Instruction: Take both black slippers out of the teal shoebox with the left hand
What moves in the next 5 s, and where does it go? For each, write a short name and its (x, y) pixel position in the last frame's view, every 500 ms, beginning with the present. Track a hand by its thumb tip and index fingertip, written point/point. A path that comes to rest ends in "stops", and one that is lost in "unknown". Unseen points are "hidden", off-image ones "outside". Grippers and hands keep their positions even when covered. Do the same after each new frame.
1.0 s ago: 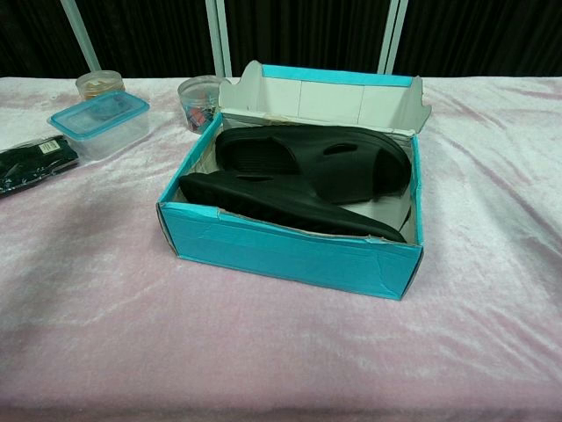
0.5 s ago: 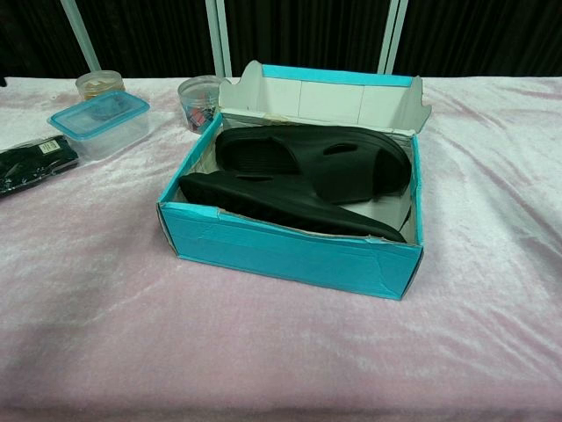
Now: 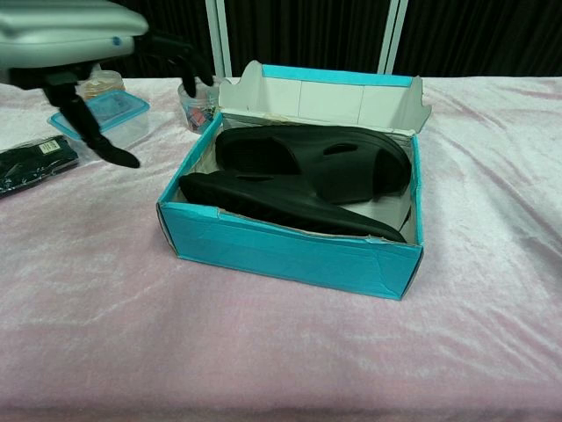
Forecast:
black slipper: (285, 209) (285, 209) (285, 212) (303, 207) (321, 170) (314, 164) (327, 134) (193, 53) (88, 121) (110, 172) (117, 185)
black slipper: (316, 161) (316, 161) (316, 162) (312, 161) (323, 148) (329, 167) stops
teal shoebox: (297, 189) (297, 189) (297, 190) (309, 185) (329, 171) (315, 192) (311, 195) stops
left robot hand: (138, 164)/(192, 96) (249, 211)/(297, 147) (270, 236)/(318, 180) (306, 236)/(341, 183) (327, 193)/(362, 145) (332, 171)/(352, 128) (348, 133)/(358, 84) (205, 57)/(220, 4) (107, 129)/(121, 91) (105, 167)/(133, 85) (194, 120)/(215, 60)

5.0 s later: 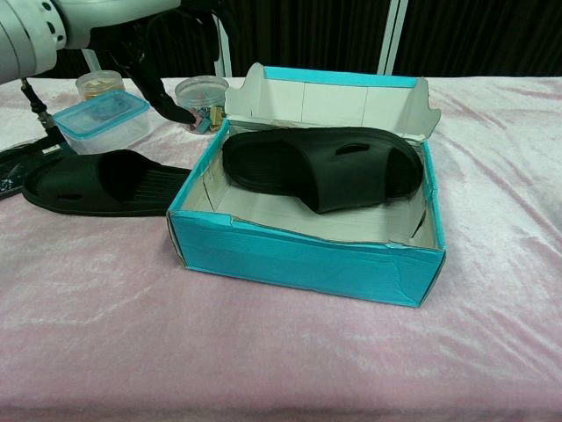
black slipper: (325, 166) (325, 166) (325, 166) (325, 172) (325, 175) (328, 172) (359, 154) (379, 97) (203, 79) (131, 172) (147, 209)
teal shoebox: (311, 195) (311, 195) (311, 195) (311, 195) (311, 195) (315, 193) (337, 200) (342, 201) stops
left robot hand: (194, 120)/(215, 60) (265, 153)/(291, 91) (301, 176)/(323, 118) (318, 197)/(338, 142) (324, 206)/(346, 153) (334, 197)/(359, 151) (374, 175)/(381, 118) (397, 113)/(397, 47) (226, 76)/(224, 13) (153, 166)/(157, 109) (100, 172)/(96, 110)

